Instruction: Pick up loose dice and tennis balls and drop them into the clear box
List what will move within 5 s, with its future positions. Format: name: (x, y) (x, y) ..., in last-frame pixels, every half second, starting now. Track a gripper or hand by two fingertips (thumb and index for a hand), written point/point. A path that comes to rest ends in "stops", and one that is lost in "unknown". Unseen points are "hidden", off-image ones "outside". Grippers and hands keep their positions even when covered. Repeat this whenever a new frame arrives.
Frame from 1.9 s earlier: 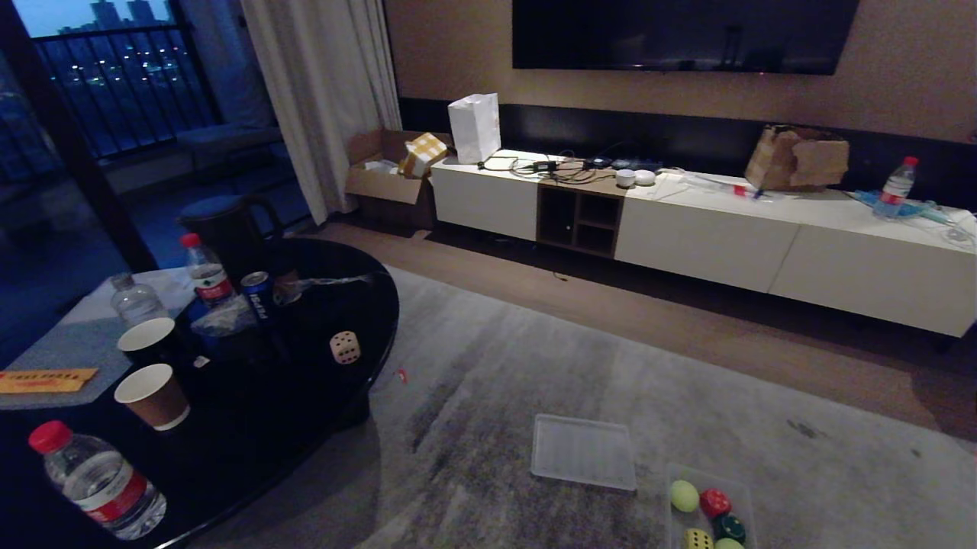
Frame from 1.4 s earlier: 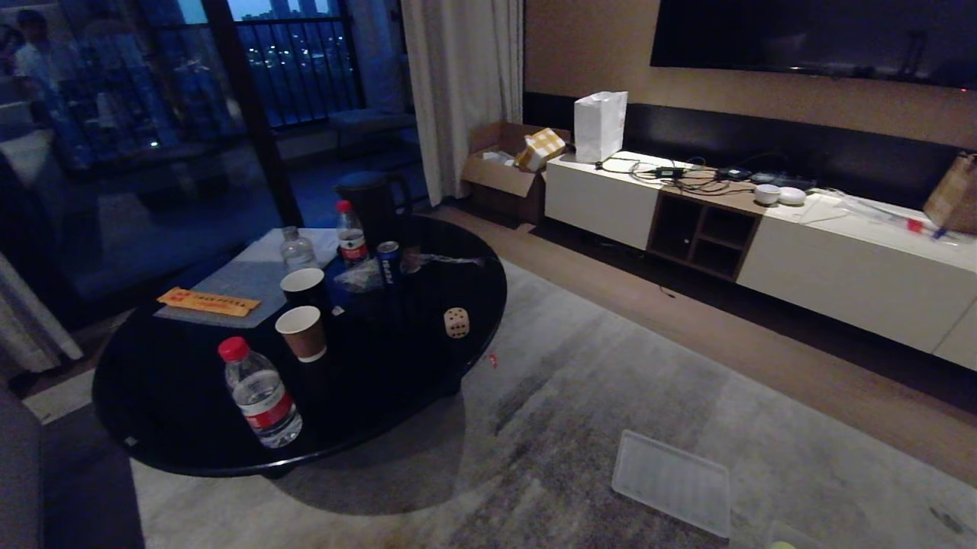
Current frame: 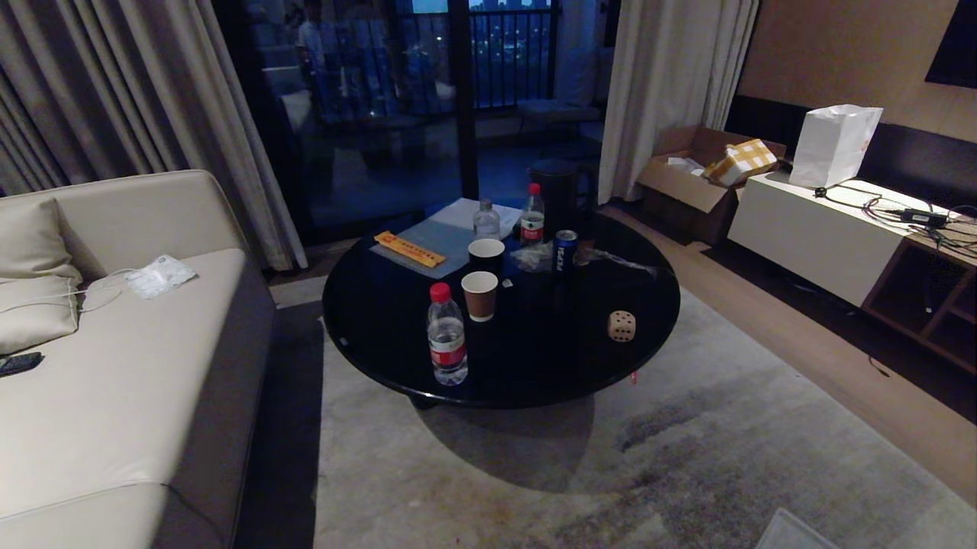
wooden die with black pips: (621, 326) (605, 326) (592, 329) (605, 364) (620, 406) (627, 426) (629, 426) (636, 420) (644, 413) stops

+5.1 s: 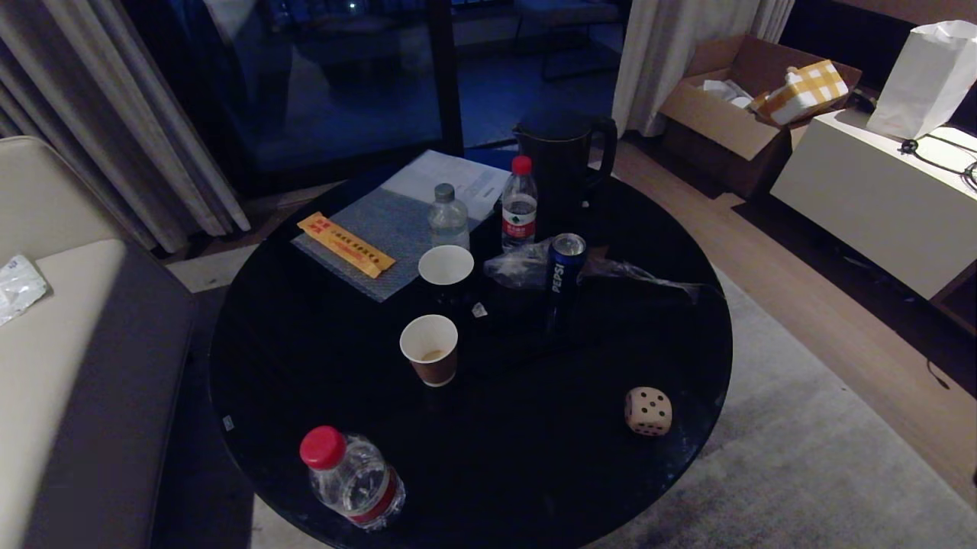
wooden die with black pips: (649, 412) (649, 412) (649, 412) (649, 412) (649, 412) (649, 412) (650, 411) (674, 404) (750, 404) hidden hidden
right gripper: outside (750, 438)/(756, 442) (700, 405)/(708, 423) (659, 394)/(669, 421) (630, 401)/(644, 429) (618, 404)/(632, 429) (620, 398)/(632, 423) (644, 391)/(656, 416) (716, 389)/(727, 416) outside outside

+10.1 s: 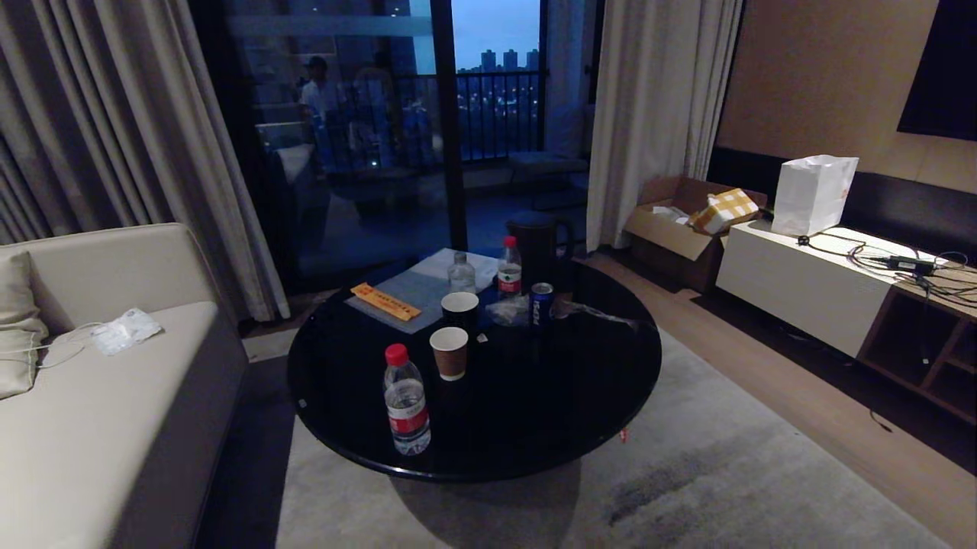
hand on the left: outside outside outside outside outside outside (885, 166)/(881, 180) (787, 158)/(785, 171) (725, 155)/(724, 166) (682, 153)/(681, 165) (644, 153)/(643, 163)
hand on the right: outside outside outside outside outside outside (862, 139)/(864, 149) (765, 132)/(767, 143) (704, 130)/(706, 140) (662, 131)/(664, 140) (624, 131)/(627, 140)

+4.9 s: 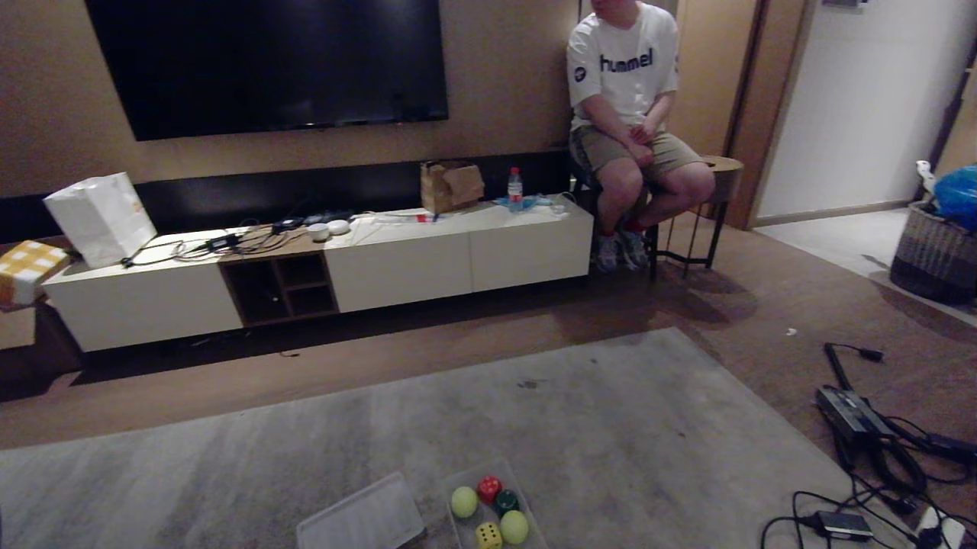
hand on the left: (650, 153)/(649, 163) (627, 153)/(626, 163) (605, 153)/(603, 163) (683, 149)/(682, 161) (759, 137)/(756, 151) (780, 93)/(776, 108) (807, 42)/(802, 57) outside outside outside outside
hand on the right: (630, 131)/(633, 140) (608, 131)/(611, 140) (585, 131)/(588, 140) (663, 126)/(665, 136) (736, 112)/(739, 123) (759, 66)/(760, 78) (784, 13)/(786, 25) outside outside outside outside

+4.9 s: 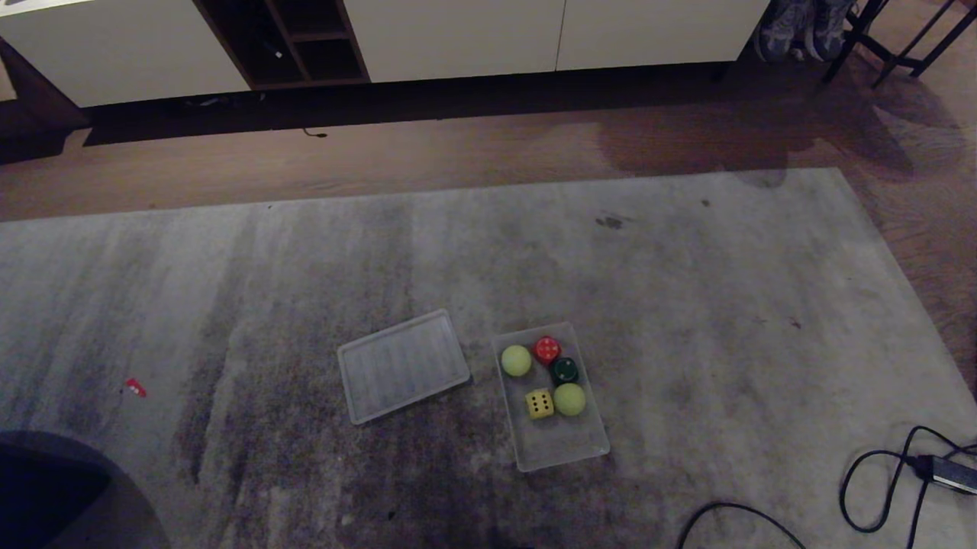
wooden die with black pips: hidden hidden hidden hidden hidden hidden hidden hidden hidden (927, 349) (752, 248)
right gripper: outside outside outside outside outside outside outside outside outside (893, 317)/(902, 364) (734, 218)/(740, 262)

